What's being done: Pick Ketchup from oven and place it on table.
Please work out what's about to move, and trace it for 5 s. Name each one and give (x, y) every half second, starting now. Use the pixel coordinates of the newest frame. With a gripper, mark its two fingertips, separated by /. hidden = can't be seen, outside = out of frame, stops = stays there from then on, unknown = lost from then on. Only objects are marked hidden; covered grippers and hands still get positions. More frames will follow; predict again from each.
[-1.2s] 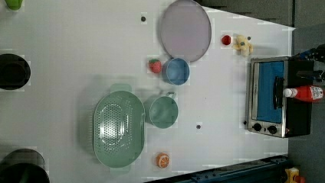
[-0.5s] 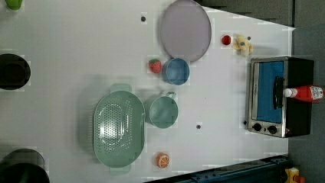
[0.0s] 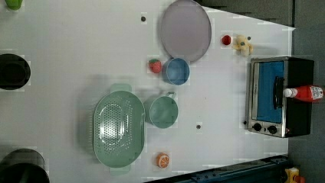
red ketchup bottle: (307, 94) (307, 94) (307, 94) (306, 94) (305, 93) (308, 91) (317, 85) (305, 84) (277, 86) (248, 89) (223, 98)
black robot gripper: outside outside outside (311, 83)/(311, 105) (310, 85)/(311, 104) (314, 84)/(313, 103) outside outside outside (240, 76)/(260, 91) (217, 87)/(234, 100)

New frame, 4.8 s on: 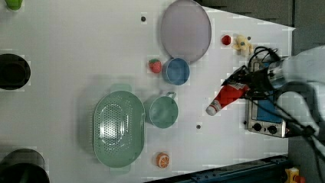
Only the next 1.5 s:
red ketchup bottle: (228, 96) (216, 101) (211, 102) (212, 100)
black robot gripper: (222, 84)/(240, 98) (212, 90)/(227, 104) (213, 89)/(226, 104) (220, 82)/(234, 99)

